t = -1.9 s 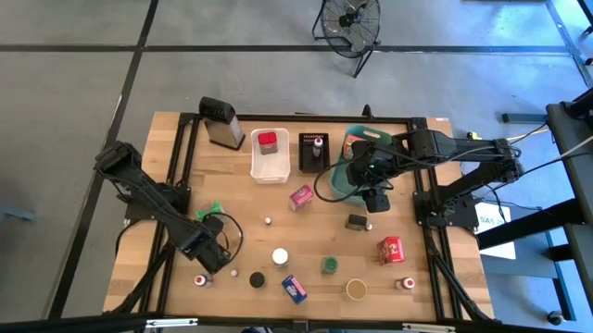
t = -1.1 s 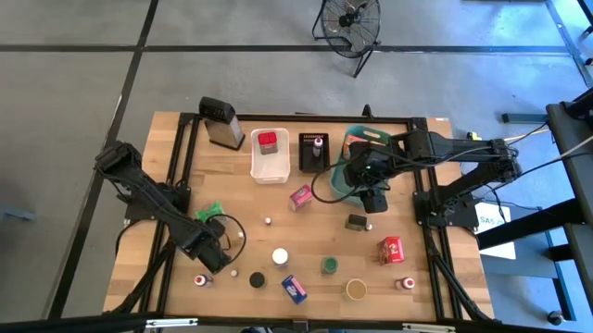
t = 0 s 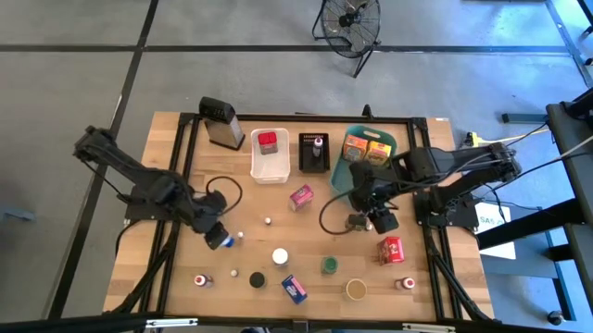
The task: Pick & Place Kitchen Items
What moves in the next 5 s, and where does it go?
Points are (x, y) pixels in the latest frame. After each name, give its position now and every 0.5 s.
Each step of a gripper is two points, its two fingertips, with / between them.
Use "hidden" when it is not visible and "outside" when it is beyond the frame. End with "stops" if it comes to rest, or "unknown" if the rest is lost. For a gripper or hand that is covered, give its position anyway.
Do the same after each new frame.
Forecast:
small blue bottle with white cap: (225, 240) (245, 210) (265, 157) (290, 133) (303, 132) (306, 141) (307, 145) stops
robot's left gripper: (220, 231)/(225, 237) (243, 202)/(244, 210) (262, 150)/(264, 158) (288, 114)/(289, 123) (303, 127)/(302, 135) (305, 133)/(304, 140) (308, 138)/(307, 145) (307, 140)/(306, 147) (306, 141)/(306, 148) (308, 143)/(308, 151) (310, 143)/(310, 152)
robot's right gripper: (360, 216)/(352, 198) (362, 243)/(352, 225) (357, 264)/(350, 244) (355, 268)/(350, 248) (354, 265)/(349, 245) (356, 263)/(351, 244) stops

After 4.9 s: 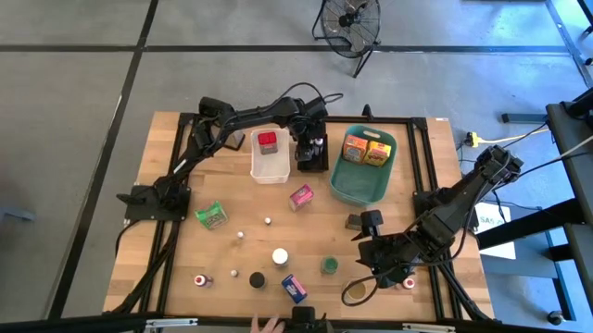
robot's left gripper: (310, 143)/(310, 151) (309, 141)/(309, 151) (307, 133)/(307, 143) (289, 151)/(291, 162) (275, 183)/(274, 195) (256, 209)/(253, 222) (261, 251)/(255, 264) (259, 263)/(252, 276) (258, 268)/(251, 280) (259, 268)/(252, 282) (262, 264)/(251, 284)
robot's right gripper: (357, 260)/(353, 241) (357, 260)/(353, 241) (357, 260)/(353, 241) (358, 259)/(354, 240) (357, 259)/(354, 240) (357, 257)/(352, 238) (358, 255)/(353, 236) (358, 255)/(353, 236) (358, 254)/(353, 236) (356, 256)/(351, 237) (346, 265)/(343, 245)

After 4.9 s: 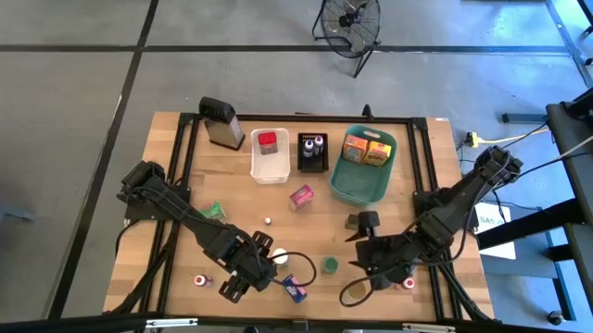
robot's left gripper: (262, 264)/(251, 283) (263, 275)/(248, 292) (261, 271)/(246, 286) (255, 274)/(240, 289) (253, 272)/(238, 288) (255, 277)/(240, 292) (255, 277)/(240, 293) (257, 277)/(241, 292) (257, 280)/(241, 294) stops
robot's right gripper: (349, 262)/(346, 242) (334, 276)/(331, 255) (323, 285)/(320, 264) stops

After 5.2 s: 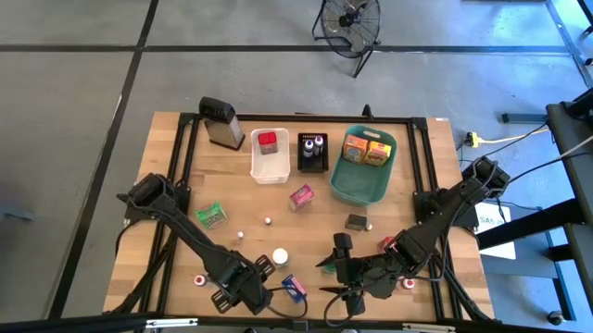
spice jar with black lid: hidden hidden hidden hidden hidden (286, 129) (284, 134) (282, 139) (282, 152) stops
robot's left gripper: (257, 285)/(244, 295) (254, 283)/(243, 292) (256, 278)/(244, 288) (278, 204)/(271, 218) (284, 129)/(284, 142) (288, 120)/(290, 131) (284, 124)/(287, 134) (281, 129)/(283, 138) (283, 138)/(284, 148) (279, 132)/(281, 143) (270, 118)/(273, 130)

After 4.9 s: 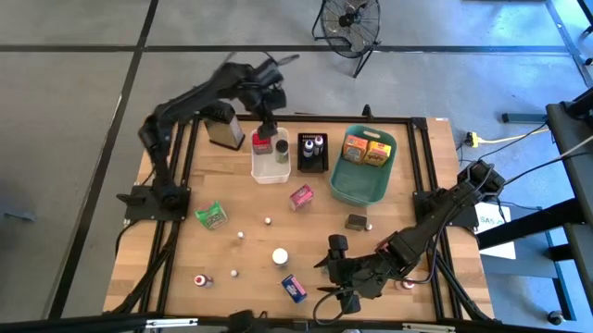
robot's left gripper: (274, 121)/(276, 132) (248, 134)/(248, 149) (230, 156)/(229, 175) (218, 157)/(221, 175) (217, 160)/(221, 178) (216, 164)/(219, 183) (218, 169)/(221, 188) (218, 150)/(221, 169) (217, 131)/(221, 150) (212, 145)/(217, 161) (240, 166)/(242, 182)
robot's right gripper: (318, 288)/(315, 268) (313, 279)/(309, 259) (300, 274)/(298, 253) (305, 297)/(297, 271) (316, 320)/(302, 294) (309, 312)/(298, 283) (309, 308)/(298, 279) (319, 250)/(317, 223) (342, 229)/(344, 205) (346, 227)/(346, 202) (329, 207)/(322, 184)

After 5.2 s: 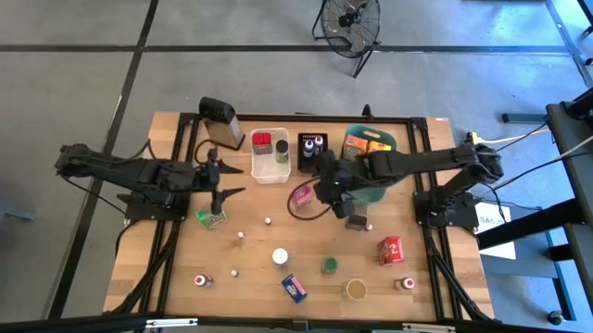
pink box: (301, 197) (301, 197) (301, 197) (301, 197) (301, 197) (301, 197) hidden (341, 170) (355, 154) stops
robot's left gripper: (244, 173)/(246, 188) (249, 183)/(249, 199) (250, 181)/(250, 197) (252, 182)/(251, 198) (256, 178)/(257, 194) (259, 174)/(261, 190) (261, 179)/(262, 195) stops
robot's right gripper: (321, 200)/(313, 178) (302, 195)/(293, 175) (307, 201)/(296, 182) (308, 204)/(296, 186) (307, 203)/(296, 186) (304, 199)/(298, 190) (310, 201)/(306, 193) (338, 187)/(336, 177) (359, 160)/(360, 150) stops

